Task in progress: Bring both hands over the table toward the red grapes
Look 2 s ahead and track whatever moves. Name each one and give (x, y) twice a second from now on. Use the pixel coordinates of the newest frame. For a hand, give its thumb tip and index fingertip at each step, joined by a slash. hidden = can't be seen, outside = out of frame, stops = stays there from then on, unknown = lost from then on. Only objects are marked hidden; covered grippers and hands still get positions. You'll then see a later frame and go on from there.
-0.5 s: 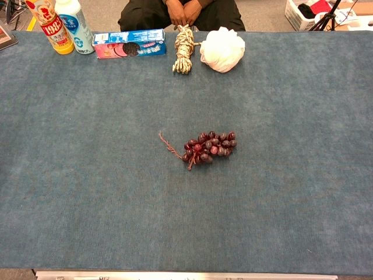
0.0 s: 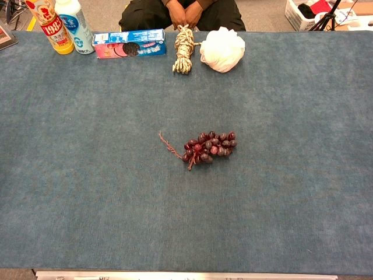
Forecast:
left robot hand: outside outside (10, 116)/(31, 64) (35, 122)/(63, 71) (44, 141)/(79, 93)
right robot hand: outside (368, 122)/(369, 42) (319, 111)/(295, 56) (280, 135)/(240, 96) (276, 147)/(233, 111)
human hand on the left: (186, 20)/(185, 27) (186, 20)/(185, 27) (188, 19)/(184, 27) (147, 23)/(146, 26) (148, 27)/(146, 30)

